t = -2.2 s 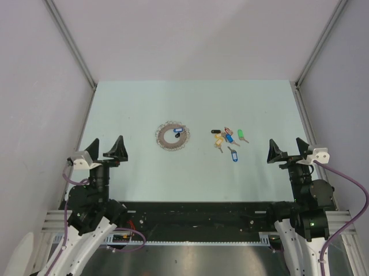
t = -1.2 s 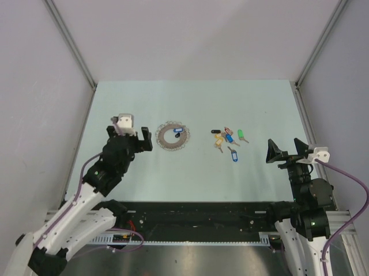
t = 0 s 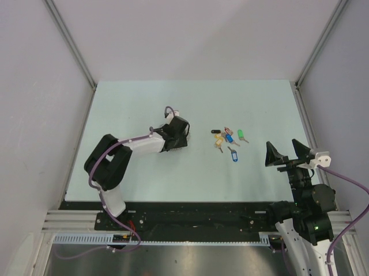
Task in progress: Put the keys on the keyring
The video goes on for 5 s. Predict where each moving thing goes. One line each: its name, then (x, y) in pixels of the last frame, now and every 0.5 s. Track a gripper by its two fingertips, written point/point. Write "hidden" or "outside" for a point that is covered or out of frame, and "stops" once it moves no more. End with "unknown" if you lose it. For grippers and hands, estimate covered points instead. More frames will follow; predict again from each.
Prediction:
metal keyring disc with small rings: (173, 136) (171, 140) (169, 146) (167, 152) (167, 152) (165, 152) (165, 152) stops
robot's left gripper: (174, 143)/(184, 142) (172, 149)/(178, 148) (159, 163)/(167, 163) (142, 146)/(162, 145) (127, 142)/(149, 143) (123, 144)/(145, 145) stops
robot's right gripper: (268, 141)/(292, 138) (268, 141)/(292, 138) (252, 143)/(273, 136) (237, 143)/(253, 138) (196, 157)/(211, 149) (176, 157)/(185, 152) (179, 160)/(182, 158) (177, 158)/(180, 157) (180, 155)/(181, 155) (176, 154)/(177, 153) (173, 154)/(176, 153)

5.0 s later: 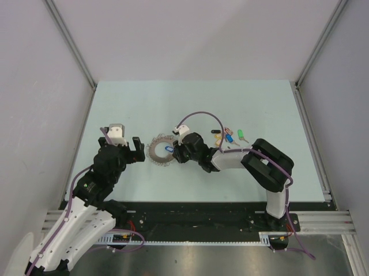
metal keyring disc with small rings: (163, 150) (162, 149) (161, 148) (167, 150) (180, 154) (178, 155) (173, 159) (175, 160) stops
robot's right gripper: (173, 154)/(176, 153) (173, 157)/(175, 156) (171, 156)/(173, 155) (174, 154)/(174, 154) (173, 139)/(173, 139) (167, 141)/(167, 141) (188, 165)/(189, 165) (192, 169)/(196, 166) (188, 170)/(191, 168) (183, 163)/(186, 161) (187, 173)/(190, 171)

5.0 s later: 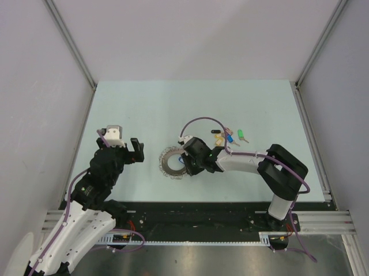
metal keyring disc with small rings: (176, 163) (177, 164) (177, 164) (177, 164) (177, 164) (175, 162) (170, 155) (173, 156) (182, 152) (187, 151) (188, 156)
robot's left gripper: (121, 143)/(142, 143) (121, 143)/(142, 143) (121, 143)/(142, 143) (121, 143)/(143, 143) (122, 144)/(143, 144) (122, 144)/(143, 144) (122, 143)/(143, 144) (131, 138)/(151, 143) (148, 125)/(166, 137) (167, 127)/(178, 144) (173, 137)/(179, 153)
robot's right gripper: (187, 172)/(190, 170) (187, 168)/(190, 165) (187, 168)/(189, 167) (187, 170)/(189, 169) (187, 171)/(188, 171) (188, 171)/(188, 171) (179, 153)/(179, 153) (176, 142)/(176, 142) (185, 131)/(185, 131) (187, 143)/(187, 143) (186, 145)/(186, 145)

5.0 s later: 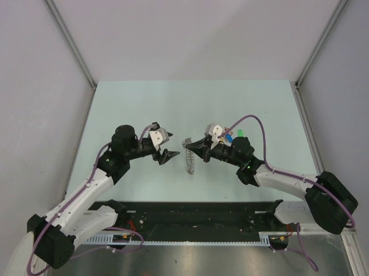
metal keyring disc with small rings: (189, 156) (186, 160) (185, 163) (186, 164) (185, 167) (183, 165) (184, 163) stops
robot's left gripper: (173, 135)/(179, 152) (178, 145)/(181, 157) (181, 153)/(182, 158) (183, 155)/(183, 159) (183, 157)/(183, 157) (180, 151)/(180, 151) stops
robot's right gripper: (186, 145)/(186, 145) (185, 147)/(185, 147) (184, 149)/(184, 149) (183, 150)/(183, 150) (183, 152)/(183, 152) (193, 146)/(198, 135) (189, 157)/(194, 141) (185, 161)/(188, 144) (184, 158)/(184, 150) (186, 159)/(188, 148) (186, 157)/(190, 141)

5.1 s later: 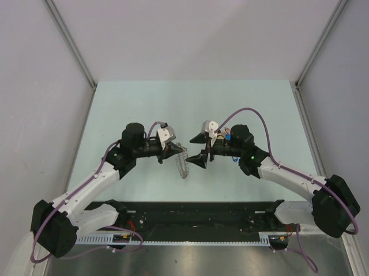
metal keyring disc with small rings: (182, 161) (185, 158) (183, 159) (186, 157) (186, 153) (186, 148) (184, 151) (181, 156) (187, 156) (185, 155) (172, 148)
robot's left gripper: (182, 150)/(182, 150) (182, 151)/(182, 151) (181, 151)/(181, 151) (180, 149)/(180, 149) (180, 148)/(180, 148) (182, 147)/(182, 147) (181, 145)/(181, 145) (180, 145)/(180, 145) (183, 149)/(183, 149) (183, 148)/(183, 148) (169, 142)/(169, 142)
robot's right gripper: (186, 159)/(189, 141) (185, 165)/(186, 147) (186, 163)/(186, 153) (186, 167)/(185, 158) (189, 153)/(194, 140) (179, 151)/(188, 142) (194, 150)/(201, 145) (190, 148)/(199, 140) (187, 145)/(196, 137) (197, 133)/(208, 128) (217, 146)/(229, 143)

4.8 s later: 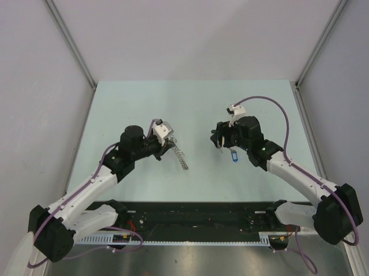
metal keyring disc with small rings: (179, 152) (170, 149) (166, 151) stops
key with blue tag: (233, 154) (233, 154) (233, 154) (233, 154) hidden hidden (228, 154) (224, 155) (220, 154) stops
robot's left gripper: (174, 144)/(174, 144) (166, 141)/(166, 141) (162, 142)/(162, 142) stops
robot's right gripper: (211, 137)/(223, 134) (218, 151)/(228, 149) (221, 148)/(230, 146) (233, 149)/(240, 149) (225, 157)/(232, 157) (222, 151)/(229, 151) (230, 149)/(239, 149) (216, 156)/(225, 155) (217, 151)/(224, 148) (224, 153)/(229, 150) (224, 152)/(226, 149)

